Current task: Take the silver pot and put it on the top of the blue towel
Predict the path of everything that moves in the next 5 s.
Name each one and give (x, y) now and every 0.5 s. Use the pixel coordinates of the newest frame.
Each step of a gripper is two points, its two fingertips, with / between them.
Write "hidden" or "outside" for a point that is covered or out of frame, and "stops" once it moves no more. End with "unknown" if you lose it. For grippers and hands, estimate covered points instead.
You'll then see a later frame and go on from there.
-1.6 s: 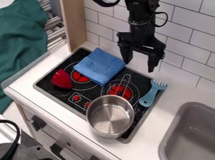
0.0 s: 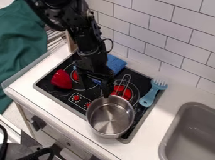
silver pot: (111, 115) (107, 110) (106, 112) (116, 109) (125, 105) (131, 96) (133, 78) (125, 67) (113, 63) (103, 61) (103, 61)
black robot gripper: (85, 89)/(106, 97) (90, 93)/(110, 99) (89, 97)/(108, 104) (98, 99)/(107, 102) (105, 99)/(108, 99) (107, 94)/(111, 94) (110, 82)/(115, 82) (107, 73)/(112, 71) (96, 71)/(102, 68) (87, 71)/(95, 67) (87, 60)/(105, 56)

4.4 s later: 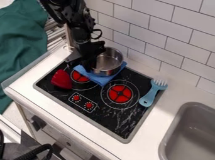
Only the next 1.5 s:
black robot gripper: (88, 72)/(94, 68) (85, 65)/(102, 60) (93, 40)/(118, 41) (87, 56)/(114, 60)

